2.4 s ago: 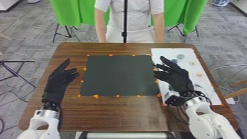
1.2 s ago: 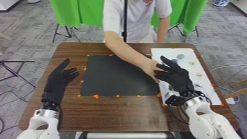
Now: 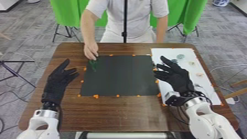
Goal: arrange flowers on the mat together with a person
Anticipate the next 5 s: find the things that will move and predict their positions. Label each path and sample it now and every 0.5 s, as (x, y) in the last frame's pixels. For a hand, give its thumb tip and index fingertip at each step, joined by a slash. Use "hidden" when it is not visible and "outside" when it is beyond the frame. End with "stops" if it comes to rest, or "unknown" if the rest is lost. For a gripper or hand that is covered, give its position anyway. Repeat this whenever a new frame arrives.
green leafy sprig: (93, 64) (96, 82) (95, 86) stops
branching stem with buds: (203, 92) (203, 92) (203, 92) (203, 92) (203, 92) (203, 92) (203, 92) (203, 92) (203, 92) (203, 92) (169, 75)
right robot hand: (161, 57)/(156, 65) (161, 57)/(156, 65) (161, 57)/(156, 65) (161, 57)/(157, 65) (161, 56)/(157, 65) (193, 52)/(191, 61) (207, 65)/(205, 74) (205, 83)/(207, 84) (204, 93)/(209, 89) (204, 92)/(210, 89) (176, 77)/(182, 73)
human hand on the left: (97, 56)/(95, 59) (100, 75)/(96, 79) (101, 76)/(98, 80) (95, 48)/(90, 49) outside outside outside outside outside outside outside

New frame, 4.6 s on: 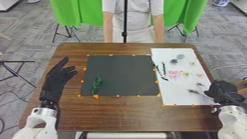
branching stem with buds: (203, 92) (161, 71) (117, 77) (111, 81) (114, 86) stops
left robot hand: (67, 57)/(74, 68) (64, 58)/(72, 69) (61, 58)/(69, 68) (61, 57)/(69, 67) (62, 56)/(69, 66) (62, 57)/(70, 67) (62, 57)/(70, 67) (60, 56)/(68, 65) (60, 56)/(68, 65) (60, 59)/(68, 69) (61, 59)/(69, 69)
right robot hand: (205, 92)/(210, 89) (169, 73)/(175, 69) (119, 77)/(123, 73) (111, 80)/(113, 75) (112, 84)/(113, 79) (110, 86)/(112, 80) (109, 78)/(114, 71) (126, 52)/(130, 57) (164, 44)/(161, 51) (176, 56)/(170, 63) (178, 54)/(172, 61)

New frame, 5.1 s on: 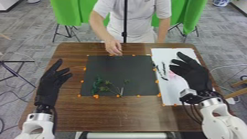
dark V-shaped sprig: (160, 71) (160, 71) (151, 77) (143, 82) (139, 85) (139, 85) (139, 85) (139, 85) (139, 85) (139, 85) hidden
large pink flower: (175, 74) (175, 74) (175, 74) (175, 74) (175, 74) (175, 74) (175, 74) (175, 74) (175, 74) (175, 74) (156, 75)
right robot hand: (178, 53)/(172, 61) (178, 54)/(172, 61) (177, 54)/(171, 62) (176, 55)/(170, 62) (175, 55)/(170, 62) (176, 55)/(171, 62) (178, 56)/(176, 64) (178, 65)/(179, 64) (173, 75)/(175, 66) (171, 78)/(172, 71) (152, 78)/(152, 72)
human hand on the left: (121, 50)/(121, 54) (156, 67)/(155, 70) (148, 71)/(146, 74) (139, 75)/(137, 78) (126, 62)/(124, 65) (114, 42)/(112, 46) outside outside outside outside outside

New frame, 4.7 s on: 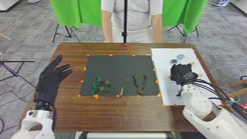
large pink flower: (175, 75) (143, 74) (109, 76) (89, 86) (87, 90) (88, 88) stops
left robot hand: (61, 56)/(69, 66) (61, 54)/(70, 64) (64, 50)/(72, 60) (73, 44)/(81, 55) (76, 44)/(84, 55) (69, 44)/(77, 55) (61, 48)/(70, 59) (60, 54)/(68, 64) (61, 57)/(70, 67) stops
right robot hand: (171, 78)/(172, 72) (140, 77)/(139, 71) (107, 78)/(105, 72) (87, 89)/(84, 82) (83, 88)/(80, 79) (83, 83)/(80, 72) (104, 69)/(100, 60) (156, 54)/(153, 58) (172, 57)/(168, 65) (173, 58)/(169, 66) (174, 57)/(170, 65)

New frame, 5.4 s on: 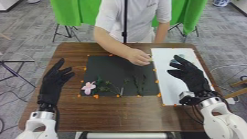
small yellow flower: (151, 59) (129, 65) (106, 70) (97, 72) stops
small peach flower: hidden hidden hidden (200, 75) (200, 75) (200, 75) (200, 75) hidden hidden (100, 76) (102, 83)
left robot hand: (63, 59)/(71, 68) (63, 59)/(72, 69) (64, 59)/(72, 69) (64, 59)/(72, 69) (64, 59)/(72, 69) (63, 58)/(71, 68) (64, 58)/(72, 67) (64, 58)/(73, 67) (59, 57)/(68, 66) (55, 55)/(64, 65) (54, 55)/(64, 65)
right robot hand: (175, 56)/(170, 64) (175, 57)/(170, 65) (175, 57)/(170, 65) (190, 55)/(187, 65) (200, 60)/(202, 64) (200, 71)/(204, 64) (198, 78)/(201, 71) (197, 75)/(199, 70) (147, 75)/(147, 69) (100, 78)/(97, 72) (102, 83)/(99, 77)
human hand on the left: (150, 58)/(151, 61) (132, 50)/(131, 53) (114, 42)/(112, 46) outside outside outside outside outside outside outside outside

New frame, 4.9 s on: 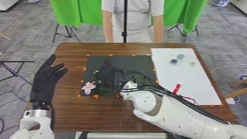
dark blue flower: (174, 61) (174, 61) (174, 61) (174, 61) hidden hidden (174, 61) (171, 61) (165, 60) (121, 80) (119, 82)
left robot hand: (54, 55)/(64, 65) (54, 55)/(64, 65) (55, 55)/(64, 65) (54, 57)/(63, 67) (52, 58)/(62, 68) (54, 59)/(63, 69) (55, 60)/(65, 70) (56, 61)/(66, 70) stops
right robot hand: (101, 83)/(99, 76) (103, 87)/(100, 81) (104, 86)/(99, 78) (103, 78)/(98, 69) (125, 44)/(122, 33) (147, 45)/(142, 43) (169, 47)/(163, 52) (177, 48)/(171, 57) stops
human hand on the left: outside outside outside outside outside outside (118, 41)/(120, 46) (136, 46)/(137, 51) (165, 56)/(166, 59) (125, 76)/(123, 80) (112, 47)/(110, 51)

